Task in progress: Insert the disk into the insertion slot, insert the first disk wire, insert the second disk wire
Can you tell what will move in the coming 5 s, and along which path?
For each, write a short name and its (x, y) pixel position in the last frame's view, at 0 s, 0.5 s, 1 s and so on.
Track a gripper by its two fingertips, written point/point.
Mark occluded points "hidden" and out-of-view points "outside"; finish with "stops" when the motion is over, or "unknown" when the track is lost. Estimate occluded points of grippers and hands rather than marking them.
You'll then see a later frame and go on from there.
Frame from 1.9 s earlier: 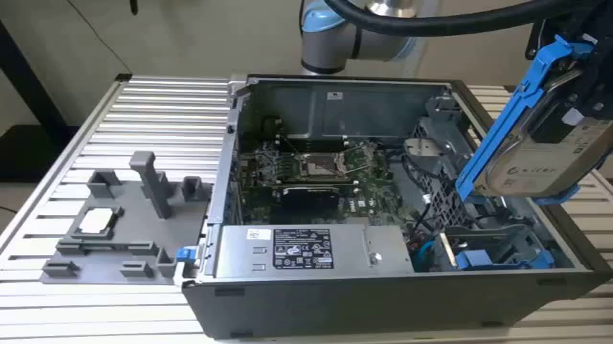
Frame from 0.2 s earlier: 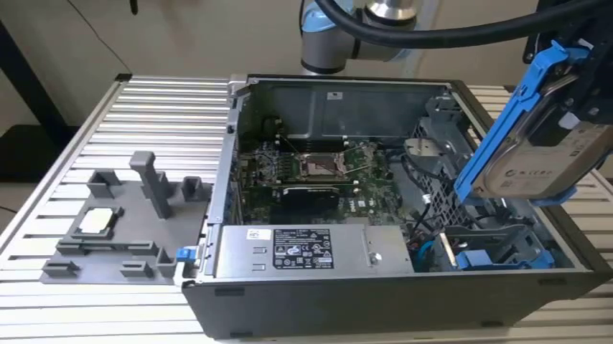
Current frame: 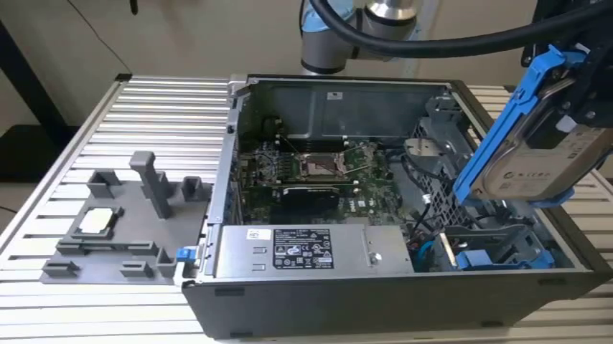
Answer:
hard disk in blue caddy: (556, 134) (552, 142) (550, 146) (548, 149) (545, 153) (543, 156) (541, 161) (537, 166) (534, 173) (533, 177) (533, 180)
gripper: (523, 128)/(538, 145) (520, 134)/(534, 152) (518, 138)/(532, 155) (515, 141)/(529, 158) (514, 145)/(528, 162) (514, 148)/(527, 166) (513, 152)/(526, 169) (509, 158)/(522, 176) (506, 164)/(518, 181) (506, 167)/(518, 184) (508, 170)/(520, 188)

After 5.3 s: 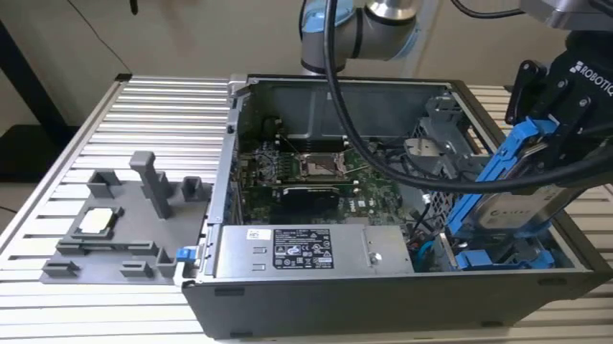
hard disk in blue caddy: (533, 183) (530, 187) (529, 191) (529, 194) (527, 197) (525, 201) (522, 206) (518, 211) (514, 216) (505, 227) (496, 240)
gripper: (507, 173)/(520, 190) (505, 178)/(517, 195) (503, 181)/(515, 198) (503, 184)/(515, 202) (503, 186)/(515, 203) (500, 191)/(511, 208) (497, 195)/(508, 212) (493, 200)/(503, 217) (489, 205)/(499, 222) (485, 210)/(495, 226) (483, 207)/(497, 231)

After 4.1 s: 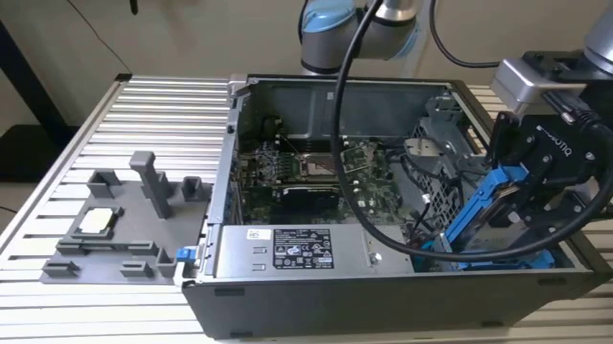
hard disk in blue caddy: (513, 217) (503, 230) (494, 242) (486, 252) stops
gripper: (488, 206)/(498, 223) (485, 210)/(495, 227) (482, 205)/(499, 232) (491, 193)/(508, 220) (497, 190)/(515, 217) (509, 188)/(528, 215) (514, 181)/(533, 207) (509, 175)/(527, 200) stops

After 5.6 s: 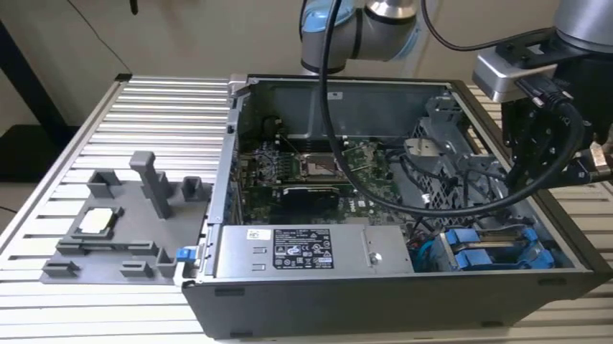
gripper: (515, 183)/(522, 192) (514, 185)/(519, 191) (510, 188)/(515, 194) (511, 191)/(516, 197) (516, 194)/(521, 200) (519, 196)/(523, 202) stops

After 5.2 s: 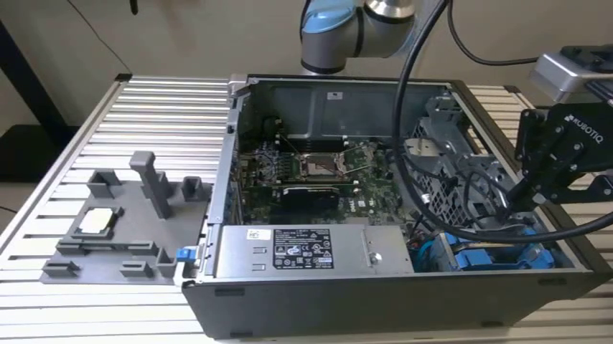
gripper: (517, 200)/(522, 206) (515, 201)/(520, 207) (512, 204)/(517, 210) (509, 206)/(513, 213) (509, 209)/(513, 215) (510, 213)/(515, 219) (510, 217)/(515, 224) stops

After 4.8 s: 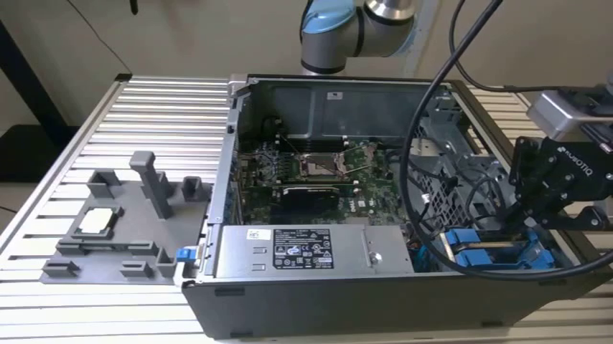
gripper: (509, 221)/(513, 227) (509, 222)/(513, 228) (508, 225)/(512, 232) (506, 224)/(512, 233) (513, 214)/(521, 226) (523, 203)/(532, 215) (532, 193)/(542, 205) (535, 190)/(545, 202) (534, 188)/(543, 200) (527, 180)/(537, 191) (519, 170)/(527, 180)

